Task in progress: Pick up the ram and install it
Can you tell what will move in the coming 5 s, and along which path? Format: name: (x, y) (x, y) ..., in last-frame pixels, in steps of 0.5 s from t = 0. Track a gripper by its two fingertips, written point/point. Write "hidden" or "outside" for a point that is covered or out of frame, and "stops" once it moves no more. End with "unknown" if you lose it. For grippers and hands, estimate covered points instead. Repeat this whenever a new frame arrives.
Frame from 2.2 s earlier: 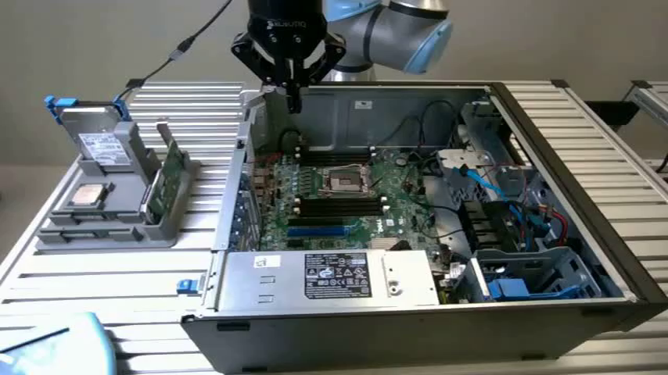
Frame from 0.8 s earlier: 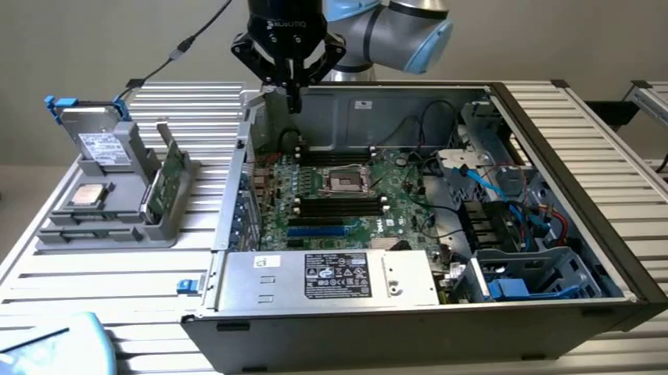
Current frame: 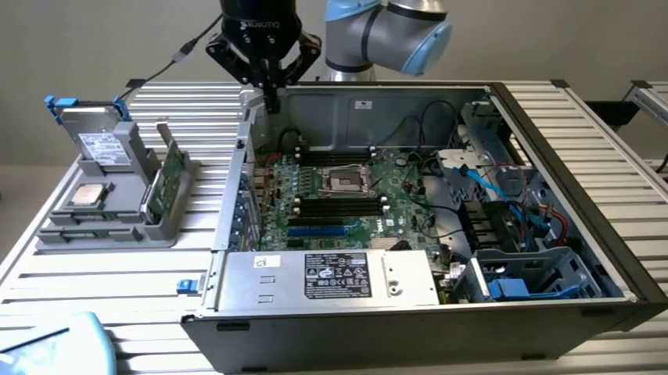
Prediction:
gripper: (273, 107)/(272, 107) (255, 108)/(255, 108) (237, 110)/(237, 109) (220, 111)/(219, 111) (202, 113)/(202, 113) (185, 117)/(184, 117) (168, 120)/(167, 120) (150, 124)/(150, 124) (133, 127)/(133, 127) (116, 130)/(116, 130) (100, 134)/(99, 134)

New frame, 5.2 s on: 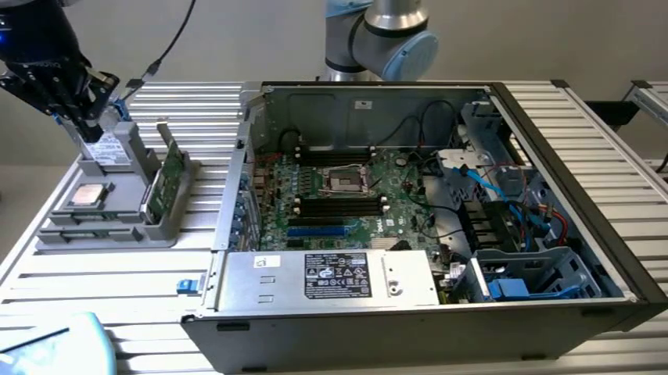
gripper: (93, 136)/(93, 135) (82, 141)/(82, 141) (73, 147)/(72, 147) (67, 151)/(67, 151) (67, 151)/(67, 151) (67, 151)/(67, 151) (67, 151)/(67, 151) (67, 151)/(67, 151) (68, 152)/(68, 152) (69, 155)/(68, 155) (70, 159)/(70, 159)

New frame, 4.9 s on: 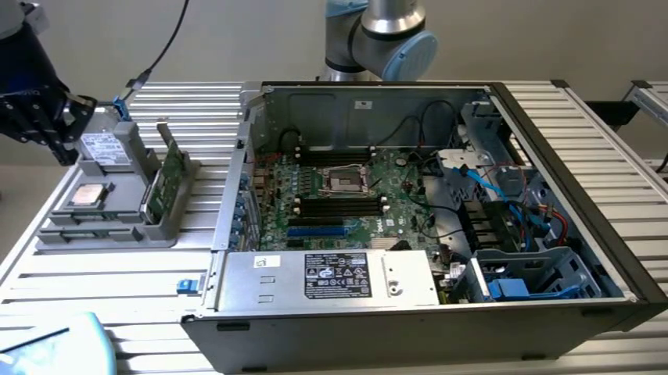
gripper: (70, 158)/(69, 158) (71, 162)/(71, 162) (73, 165)/(72, 165) (74, 168)/(73, 168) (74, 169)/(74, 170) (75, 171)/(74, 171) (75, 172)/(74, 172) stops

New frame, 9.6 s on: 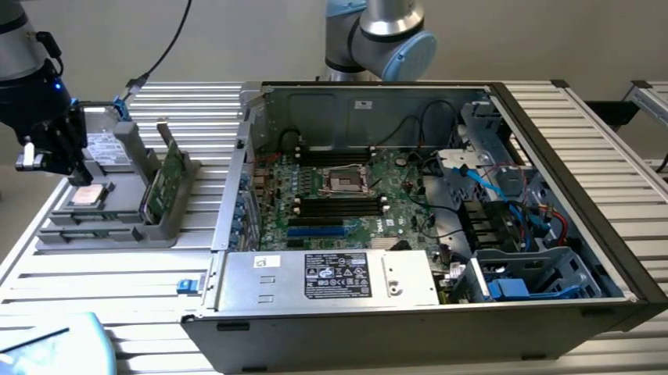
gripper: (82, 180)/(81, 181) (84, 177)/(79, 185) (85, 173)/(77, 190) (85, 177)/(77, 194) (84, 182)/(76, 198) (83, 186)/(75, 202) (82, 190)/(74, 206) (81, 197)/(73, 213) (82, 203)/(74, 220) (84, 208)/(76, 225) (84, 212)/(76, 229)

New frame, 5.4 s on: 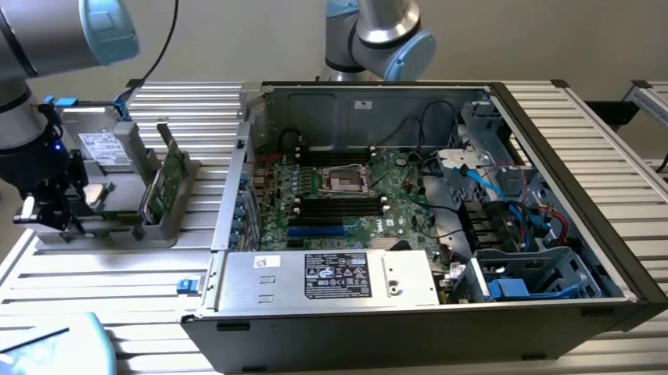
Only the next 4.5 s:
gripper: (82, 214)/(75, 232) (84, 219)/(76, 236) (86, 222)/(79, 239) (87, 224)/(80, 241) (88, 225)/(80, 242) (88, 225)/(81, 243) (88, 225)/(81, 243) (88, 225)/(81, 243) (86, 230)/(83, 238) (85, 233)/(84, 235)

